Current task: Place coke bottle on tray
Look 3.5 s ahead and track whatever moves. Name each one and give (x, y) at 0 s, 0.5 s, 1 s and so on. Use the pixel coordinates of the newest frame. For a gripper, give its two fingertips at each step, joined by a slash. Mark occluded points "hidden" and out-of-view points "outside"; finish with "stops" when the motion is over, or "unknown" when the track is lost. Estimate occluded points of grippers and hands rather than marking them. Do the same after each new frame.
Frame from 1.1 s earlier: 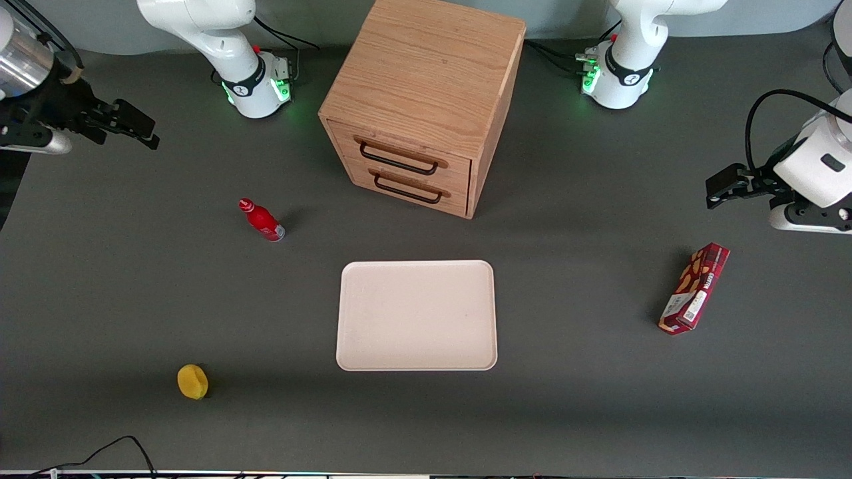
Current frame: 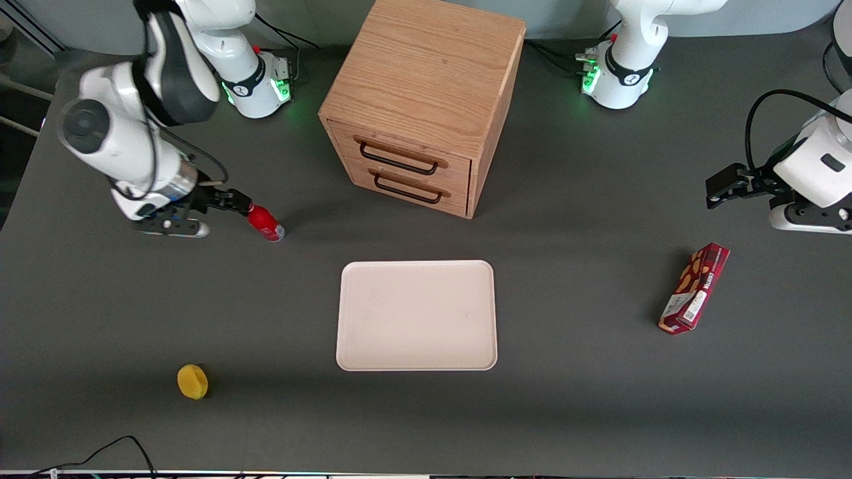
red coke bottle: (262, 221) (261, 219) (260, 218) (276, 237) (314, 286) (339, 318) (345, 325) (352, 331)
left gripper: (248, 210)/(249, 201) (248, 208)/(251, 198) (248, 205)/(252, 195) (264, 227)/(270, 216) (303, 282)/(309, 270) (318, 299)/(325, 287) (297, 259)/(304, 244) (275, 218)/(283, 202)

